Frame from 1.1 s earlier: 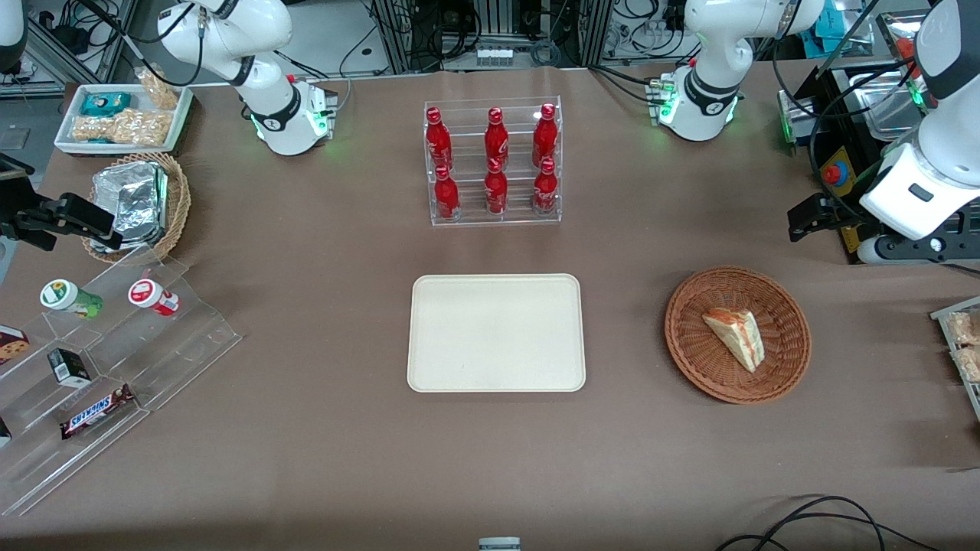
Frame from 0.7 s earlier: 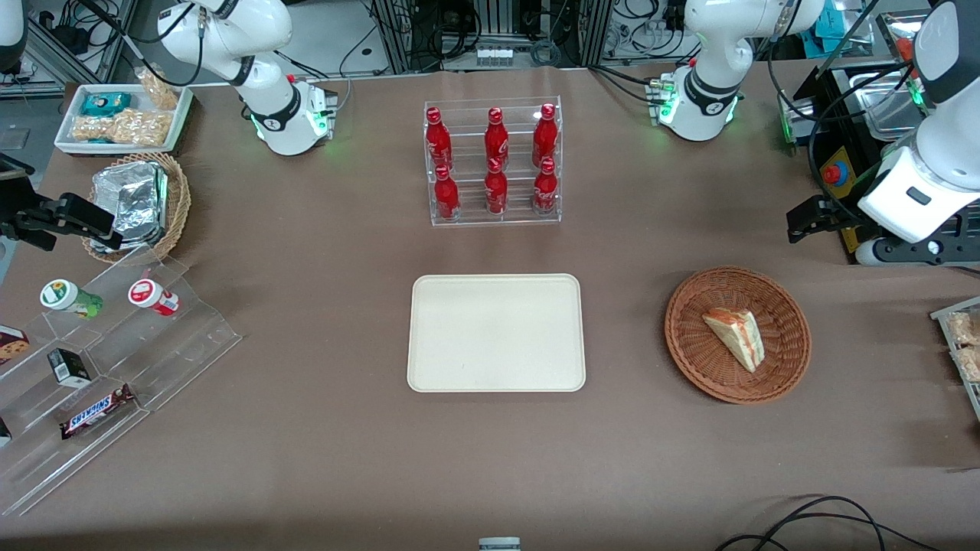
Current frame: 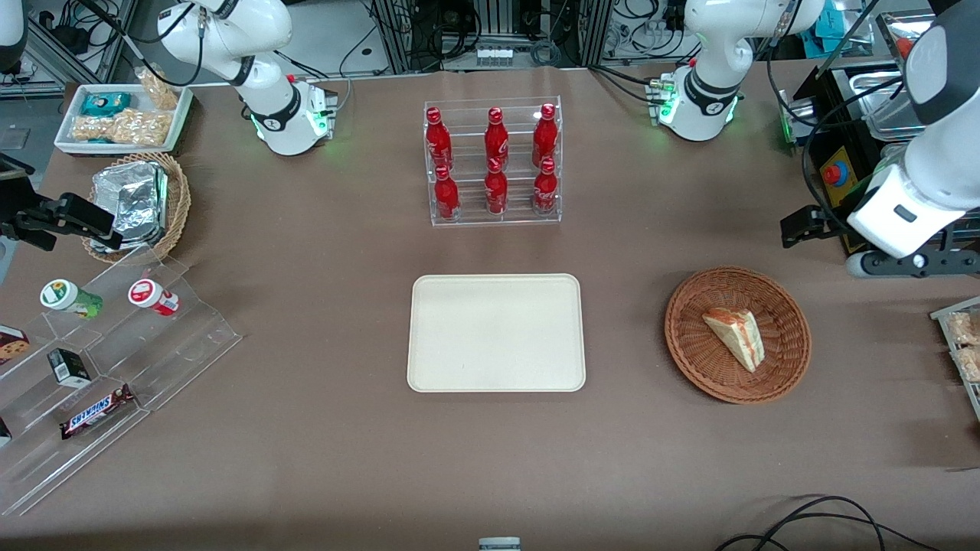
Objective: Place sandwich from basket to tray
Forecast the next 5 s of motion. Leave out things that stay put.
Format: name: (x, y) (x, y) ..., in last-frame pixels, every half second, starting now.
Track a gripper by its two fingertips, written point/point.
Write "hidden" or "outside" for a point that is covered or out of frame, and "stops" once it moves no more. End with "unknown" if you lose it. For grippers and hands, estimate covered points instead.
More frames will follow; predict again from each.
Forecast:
triangular sandwich: (737, 337) (737, 337) (737, 337) (737, 337) (734, 334) (726, 325) (630, 340) (534, 346) (503, 343) stops
gripper: (787, 242)/(847, 241) (756, 281)/(808, 280) (731, 310)/(773, 297) (723, 338)/(749, 308) (728, 331)/(740, 317) (727, 316)/(733, 310) (624, 318)/(631, 315) (528, 322)/(535, 321) (499, 323)/(505, 323) (484, 319)/(512, 315) (524, 300)/(572, 289)

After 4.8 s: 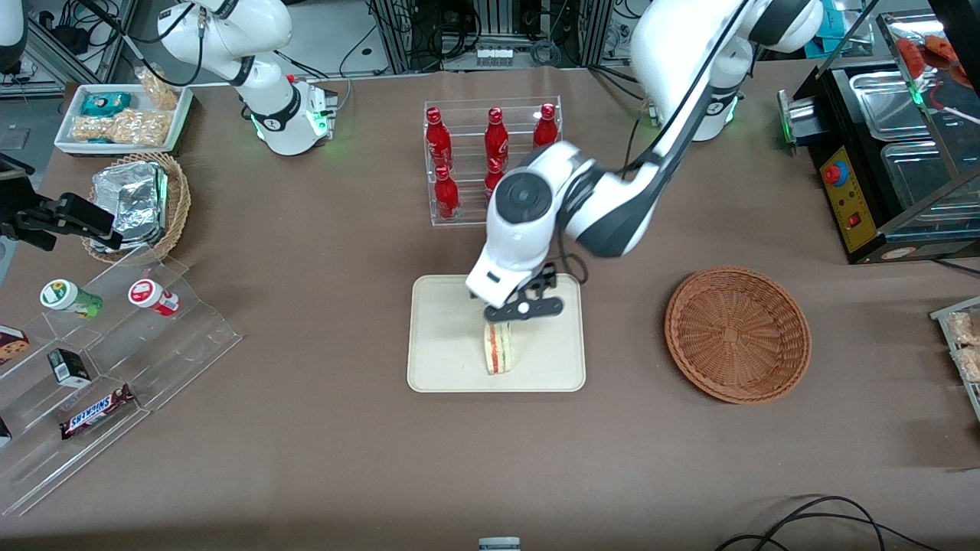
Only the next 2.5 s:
gripper: (489, 301)/(534, 295) (567, 310)/(614, 294) (663, 296)/(712, 280) (755, 243)/(809, 235) (793, 233)/(853, 235) (814, 238)/(875, 241)

